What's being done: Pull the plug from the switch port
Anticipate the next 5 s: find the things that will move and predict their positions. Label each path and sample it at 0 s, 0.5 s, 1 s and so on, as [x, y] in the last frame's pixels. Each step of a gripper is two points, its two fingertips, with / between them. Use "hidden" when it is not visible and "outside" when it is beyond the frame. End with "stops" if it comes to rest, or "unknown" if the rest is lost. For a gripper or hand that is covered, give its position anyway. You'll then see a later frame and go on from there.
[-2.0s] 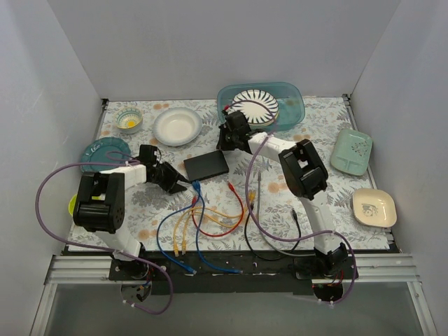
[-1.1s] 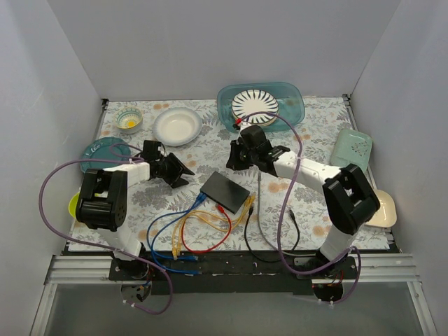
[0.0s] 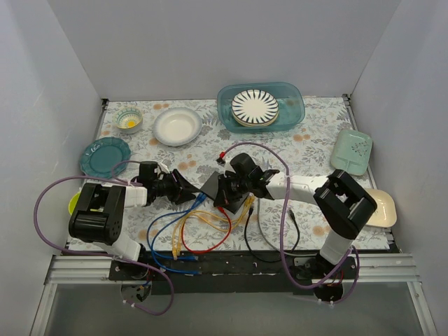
robot's left gripper: [196, 196]/[199, 190] [200, 196]/[203, 191] [203, 189]/[206, 183] [203, 190]/[206, 184] [203, 190]/[205, 186] [203, 190]/[205, 186] [203, 191]/[206, 187] [203, 191]/[205, 188] [202, 188]/[204, 185] [201, 183]/[205, 179] [206, 186]/[211, 183]
robot's right gripper: [214, 204]/[214, 204] [218, 205]/[218, 205] [223, 183]/[223, 183] [221, 184]/[221, 184] [220, 189]/[220, 189] stops

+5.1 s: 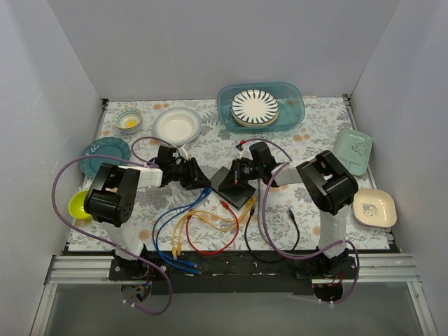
robot's left gripper: [206, 186]/[211, 183] [207, 189]/[211, 187] [207, 191]/[212, 188] [206, 193]/[212, 190] [202, 193]/[216, 183] [199, 192]/[207, 185] [200, 191]/[204, 188] [206, 193]/[210, 191] stops

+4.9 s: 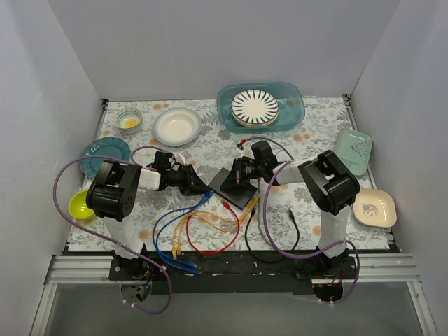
robot's left gripper: [208, 191]/[209, 189] [208, 191]/[209, 190] [208, 191]/[210, 190] [204, 196]/[205, 194] [186, 184]/[191, 180] [208, 179]/[213, 176] [213, 189]/[217, 187] [206, 190]/[211, 187] [212, 191]/[216, 188] stops
robot's right gripper: [221, 187]/[221, 187] [219, 192]/[219, 192] [218, 199]/[218, 199] [217, 196]/[217, 196] [225, 186]/[225, 186] [224, 180]/[224, 180] stops

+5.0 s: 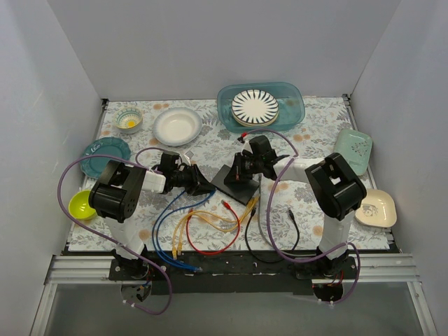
robot's left gripper: [213, 190]/[215, 189] [213, 190]/[215, 188] [210, 192]/[212, 191] [207, 199]/[208, 198] [196, 189]/[203, 183] [204, 187]/[209, 181] [211, 193]/[215, 189] [213, 190]/[216, 186] [214, 188]/[216, 186] [214, 189]/[216, 187] [209, 197]/[211, 195]
robot's right gripper: [225, 181]/[225, 181] [224, 198]/[224, 198] [220, 197]/[220, 197] [222, 195]/[222, 195] [222, 187]/[222, 187] [224, 175]/[224, 175] stops

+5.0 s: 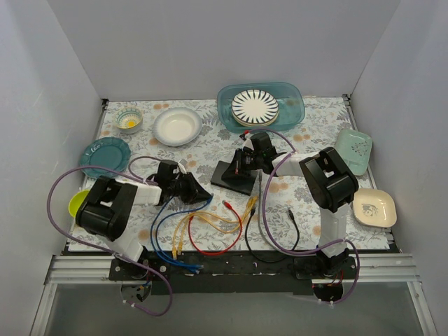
blue ethernet cable: [173, 226] [173, 224] [172, 223] [172, 223] [172, 223] [166, 227] [141, 225] [130, 221] stops
blue ethernet cable: [183, 234] [175, 225] [175, 227] [175, 228] [175, 228] [169, 230] [144, 227] [132, 223] stops
red ethernet cable: [215, 228] [215, 228] [215, 228] [215, 228] [215, 228] [185, 228] [147, 226] [130, 223] [126, 220] stops
yellow ethernet cable: [213, 225] [213, 225] [213, 225] [213, 225] [213, 225] [185, 221] [144, 215] [126, 212] [121, 212] stops
yellow ethernet cable: [217, 225] [217, 225] [217, 225] [217, 225] [217, 225] [189, 225] [149, 220] [130, 217] [124, 216] stops
black ethernet cable: [272, 234] [272, 234] [272, 234] [272, 234] [272, 234] [225, 236] [190, 220] [174, 206] [169, 204] stops
grey ethernet cable: [278, 222] [278, 222] [278, 222] [278, 222] [278, 222] [228, 230] [193, 222] [176, 212] [170, 210] stops
robot's left gripper: [209, 197]/[211, 195] [181, 187]/[184, 184] [171, 178]/[181, 169] [261, 200]/[271, 200] [265, 211]/[273, 211] [223, 214]/[228, 212] [167, 214]/[171, 209] [146, 203]/[148, 197] [133, 195]/[134, 191] [187, 163]/[190, 159] [205, 170]/[207, 169]
robot's right gripper: [223, 176]/[223, 176] [236, 175]/[236, 175] [254, 169]/[256, 168] [272, 172]/[274, 172] [279, 165]/[281, 165] [281, 172]/[283, 172] [278, 177]/[280, 177] [279, 180]/[280, 180] [278, 180]/[280, 181] [270, 186]/[270, 186] [264, 192]/[264, 192]

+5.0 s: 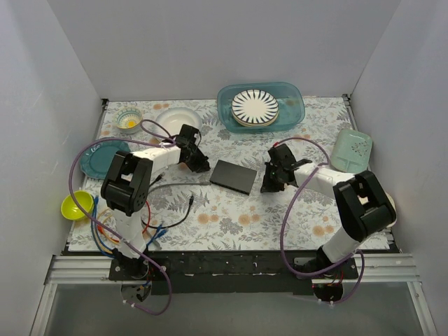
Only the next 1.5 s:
black network switch: [234, 177] [244, 184] [247, 196] [248, 202]
robot's left gripper: [208, 170]/[210, 168] [221, 180]/[223, 179] [222, 204]/[224, 202] [204, 193]/[221, 182]
robot's right gripper: [262, 190]/[262, 190] [265, 188]/[265, 188] [271, 203]/[271, 203] [274, 188]/[279, 189]

